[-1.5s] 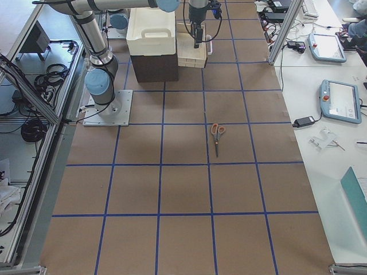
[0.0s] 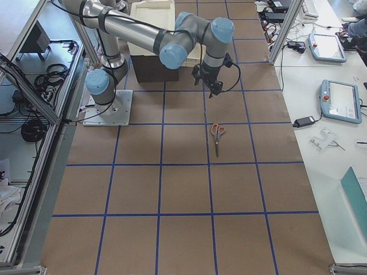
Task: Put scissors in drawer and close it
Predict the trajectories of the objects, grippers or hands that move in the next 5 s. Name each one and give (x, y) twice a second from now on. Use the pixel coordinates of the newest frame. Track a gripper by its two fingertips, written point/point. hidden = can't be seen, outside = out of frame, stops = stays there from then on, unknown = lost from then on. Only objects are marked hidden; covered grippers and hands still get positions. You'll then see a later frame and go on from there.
left gripper: (210, 97)/(196, 85) (217, 117)/(201, 109) (223, 136)/(206, 133) (223, 141)/(208, 138) (222, 141)/(209, 139) (221, 141)/(211, 140) (220, 142)/(214, 141) (221, 142)/(214, 141) stops

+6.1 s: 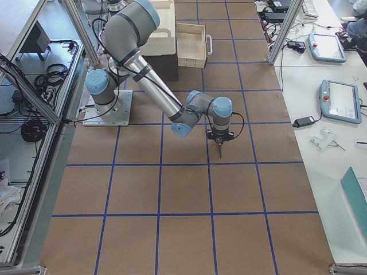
orange-handled scissors: (220, 139) (222, 132) (216, 103) (209, 71) (202, 40) (196, 33) (192, 33) (191, 35) (190, 39) (191, 43) (191, 43)
left gripper: (222, 143)/(217, 143) (224, 136)/(219, 136) (218, 106)/(214, 106) (211, 74)/(207, 74) (204, 41)/(200, 41) (198, 35)/(194, 35) (195, 35)/(190, 35) (193, 37)/(188, 37) (196, 37)/(186, 37) (200, 35)/(186, 34) (201, 35)/(190, 31)

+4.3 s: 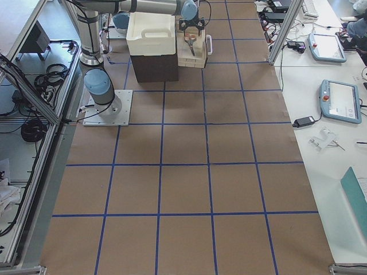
left gripper: (200, 35)/(184, 35) (201, 35)/(188, 32) (202, 35)/(192, 29) (203, 36)/(195, 26) (196, 37)/(191, 28) (191, 38)/(189, 30) stops
right gripper: outside outside outside outside (223, 29)/(223, 26) (222, 36)/(222, 34) (218, 44)/(218, 42) (214, 45)/(214, 42) (210, 44)/(210, 41) (208, 42)/(208, 40) (206, 41)/(206, 39)

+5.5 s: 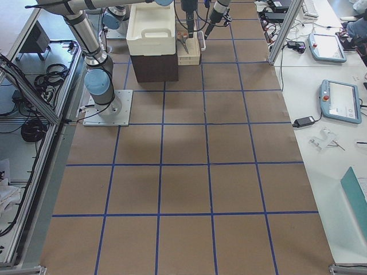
wooden drawer with white handle: (186, 44) (184, 44) (181, 44) (179, 44) (176, 44) (173, 44) (170, 44) (168, 44) (165, 44) stops
right gripper: (205, 40)/(205, 37) (202, 39)/(202, 37) (200, 39)/(200, 36) (198, 38)/(198, 36) (195, 38)/(195, 35) (192, 37)/(192, 35) (189, 37)/(189, 34) (187, 36)/(187, 34) (184, 36)/(184, 34) (184, 35)/(184, 32) (187, 32)/(187, 30)

